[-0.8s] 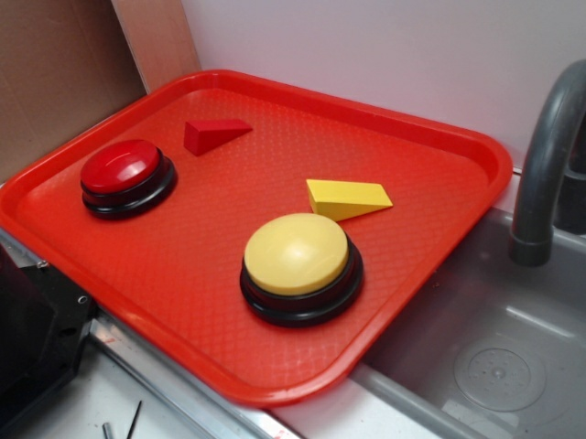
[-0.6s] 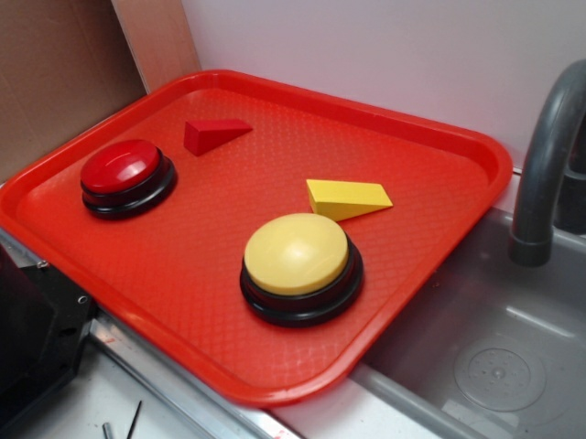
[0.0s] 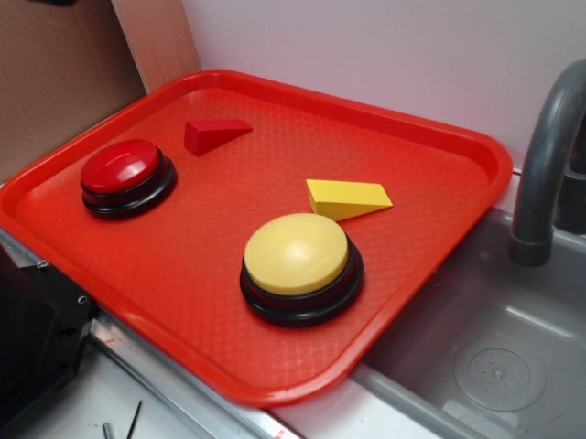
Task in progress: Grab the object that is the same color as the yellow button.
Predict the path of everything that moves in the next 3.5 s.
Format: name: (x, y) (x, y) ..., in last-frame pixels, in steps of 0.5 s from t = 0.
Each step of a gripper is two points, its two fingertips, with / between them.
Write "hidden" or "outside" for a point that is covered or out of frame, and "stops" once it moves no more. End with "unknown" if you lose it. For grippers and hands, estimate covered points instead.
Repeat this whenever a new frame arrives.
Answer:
yellow wedge block: (346, 198) (346, 198) (346, 198) (346, 198) (346, 198) (346, 198) (345, 196) (337, 166)
robot's right gripper: outside (164, 21)/(223, 38) (267, 95)/(324, 125) (292, 133)/(345, 168) (302, 163)/(353, 201) (318, 179)/(365, 217) (325, 184)/(362, 213) (316, 156)/(354, 180)

